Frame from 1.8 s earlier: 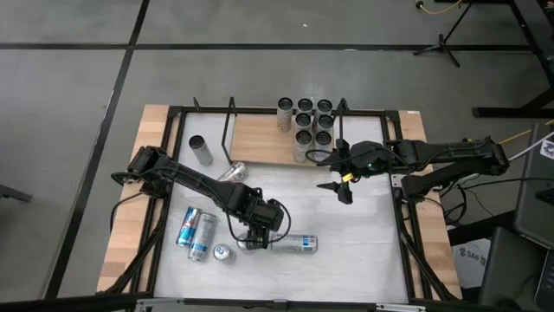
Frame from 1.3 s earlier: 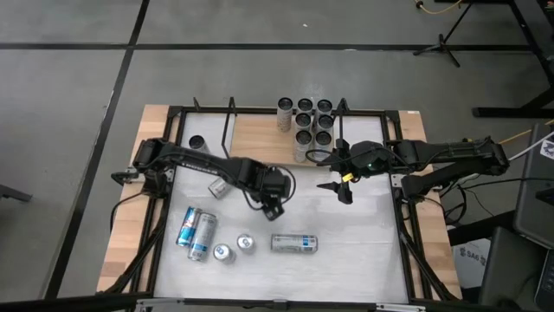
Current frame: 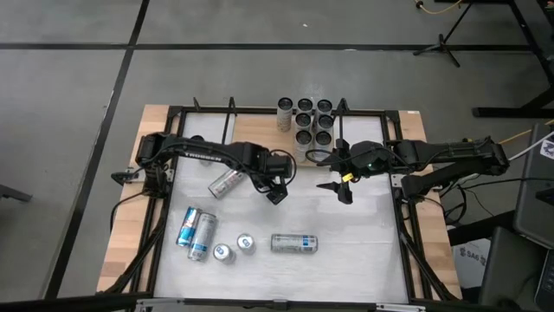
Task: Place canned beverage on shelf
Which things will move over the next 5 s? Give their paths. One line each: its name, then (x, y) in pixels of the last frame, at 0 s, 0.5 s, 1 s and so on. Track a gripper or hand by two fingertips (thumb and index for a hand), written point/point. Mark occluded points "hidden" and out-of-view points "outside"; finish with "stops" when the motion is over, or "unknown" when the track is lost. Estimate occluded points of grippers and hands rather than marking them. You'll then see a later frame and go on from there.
silver and blue beverage can: (264, 184) (264, 184) (265, 183) (268, 181) (268, 186) (269, 191) (270, 193) stops
robot's left gripper: (265, 180)/(277, 194) (265, 181)/(277, 195) (268, 180)/(280, 193) (268, 167)/(278, 182) (249, 152)/(256, 171) (256, 158)/(263, 176) (259, 160)/(266, 178) (256, 166)/(263, 184) (255, 177)/(260, 196) (251, 169)/(257, 188) (257, 164)/(264, 182)
robot's right gripper: (317, 185)/(317, 167) (316, 185)/(317, 166) (315, 185)/(315, 165) (311, 187)/(311, 169) (300, 202)/(299, 185) (284, 208)/(283, 192) (279, 211)/(277, 195) (277, 207)/(277, 191) (276, 204)/(277, 187) (281, 212)/(280, 196) (283, 217)/(280, 202)

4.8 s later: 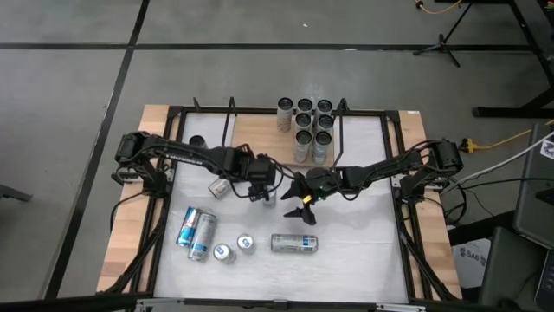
robot's left gripper: (255, 164)/(262, 182) (257, 168)/(264, 186) (256, 175)/(262, 193) (255, 180)/(261, 199) (258, 182)/(260, 202) (276, 184)/(274, 205) (274, 187)/(272, 208) (273, 189)/(272, 209) (274, 191)/(272, 207) (274, 191)/(273, 204) (279, 179)/(279, 192)
robot's right gripper: (284, 216)/(281, 201) (281, 216)/(278, 200) (279, 212)/(277, 196) (278, 209)/(276, 193) (284, 209)/(283, 192) (287, 207)/(285, 190) (287, 207)/(285, 190) (287, 207)/(285, 190) (287, 207)/(285, 190) (287, 207)/(285, 190) (292, 204)/(290, 186)

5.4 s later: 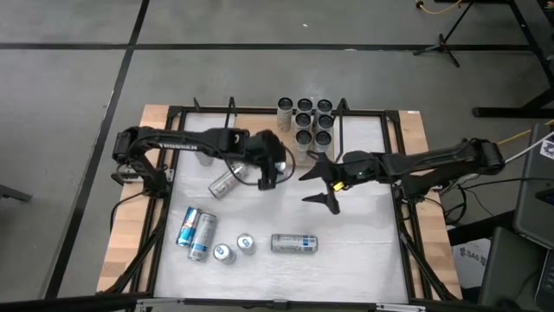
silver and blue beverage can: (279, 170) (274, 142) (266, 122) (266, 112) (267, 113) stops
human hand: outside outside (221, 309)/(217, 303) (221, 302)/(219, 293) (223, 298)/(221, 288) (224, 296)/(223, 286) (225, 295)/(224, 285) (225, 295)/(224, 285) (224, 296)/(222, 287) stops
robot's left gripper: (282, 158)/(282, 170) (276, 128)/(277, 140) (265, 108)/(267, 119) (265, 97)/(268, 107) (267, 103)/(270, 113) stops

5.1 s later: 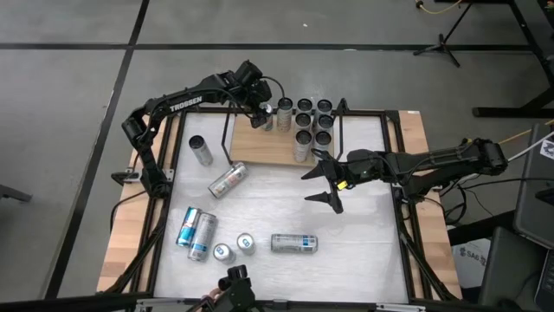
robot's left gripper: (267, 103)/(270, 115) (267, 103)/(271, 115) (266, 99)/(270, 115) (265, 96)/(270, 113) (254, 110)/(260, 127) (257, 152)/(260, 170) (248, 190)/(260, 201) (226, 234)/(248, 232) (231, 239)/(252, 237) (236, 242)/(257, 239) (238, 245)/(259, 242)

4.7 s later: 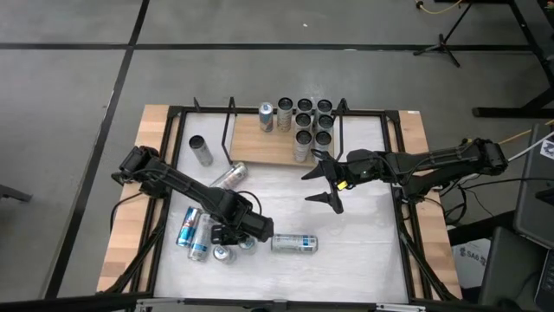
silver and blue beverage can: (248, 244) (248, 243) (248, 243) hidden hidden hidden hidden hidden (241, 193) stops
robot's left gripper: (239, 243)/(259, 240) (238, 246)/(258, 243) (241, 243)/(254, 242) (244, 211)/(255, 218) (236, 185)/(242, 196) (237, 187)/(237, 200) (239, 190)/(239, 203) (239, 185)/(239, 203) (232, 184)/(239, 200) (232, 186)/(245, 199) (236, 188)/(251, 199)

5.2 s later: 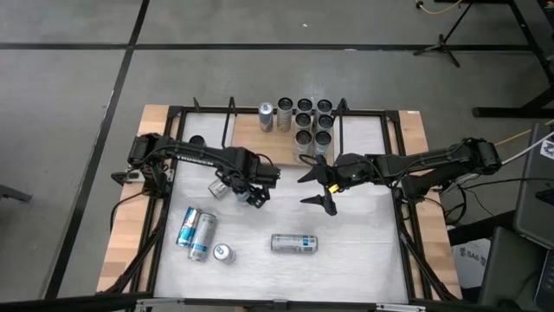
silver and blue beverage can: (243, 195) (243, 195) (244, 185) (244, 166) hidden hidden hidden hidden hidden hidden hidden
robot's left gripper: (236, 188)/(251, 199) (238, 188)/(250, 196) (240, 184)/(249, 193) (256, 163)/(262, 173) (258, 128)/(261, 140) (259, 122)/(262, 134) (260, 122)/(263, 134) (259, 124)/(262, 136) (261, 124)/(264, 136) (261, 123)/(264, 136) (265, 120)/(269, 135)

